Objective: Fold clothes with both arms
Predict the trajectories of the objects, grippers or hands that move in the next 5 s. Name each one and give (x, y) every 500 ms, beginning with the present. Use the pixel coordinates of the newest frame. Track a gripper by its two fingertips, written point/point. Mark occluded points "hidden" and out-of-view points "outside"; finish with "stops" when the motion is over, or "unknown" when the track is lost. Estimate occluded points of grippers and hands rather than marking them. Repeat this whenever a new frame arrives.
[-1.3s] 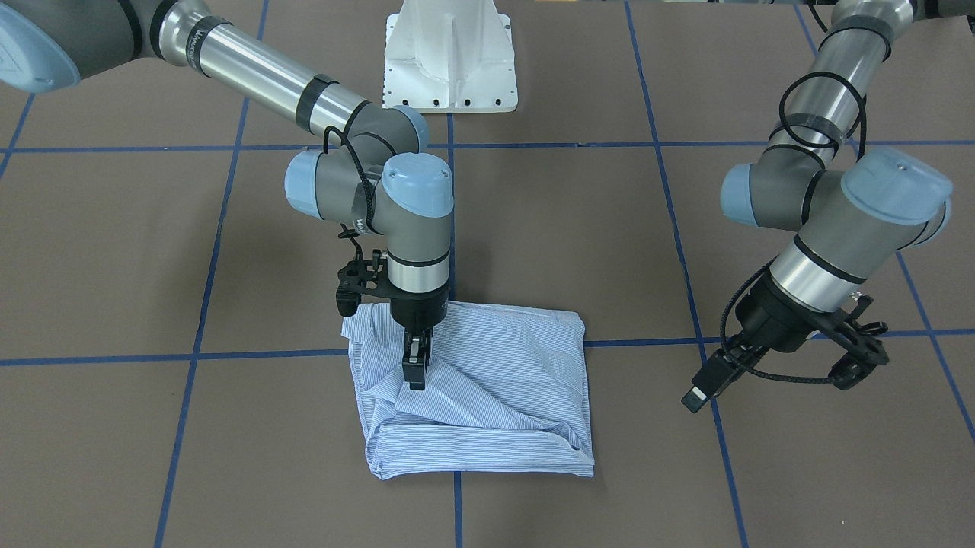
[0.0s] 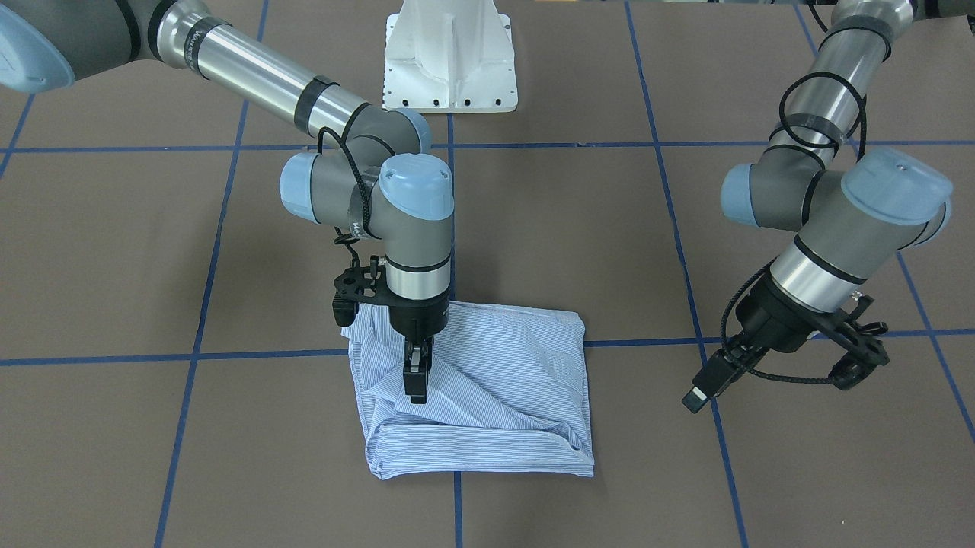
robot's left gripper: (709, 393)/(689, 408) (710, 393)/(689, 408) (712, 395)/(691, 410) (712, 396)/(691, 410) (736, 361)/(711, 366) (817, 307)/(765, 293) (937, 261)/(876, 238) outside/(934, 203) outside/(959, 186) outside/(956, 185) outside/(964, 177)
robot's right gripper: (418, 401)/(421, 376) (417, 402)/(422, 356) (417, 399)/(421, 357) (396, 417)/(397, 369) (273, 405)/(260, 355) (97, 336)/(64, 304) outside outside outside outside outside

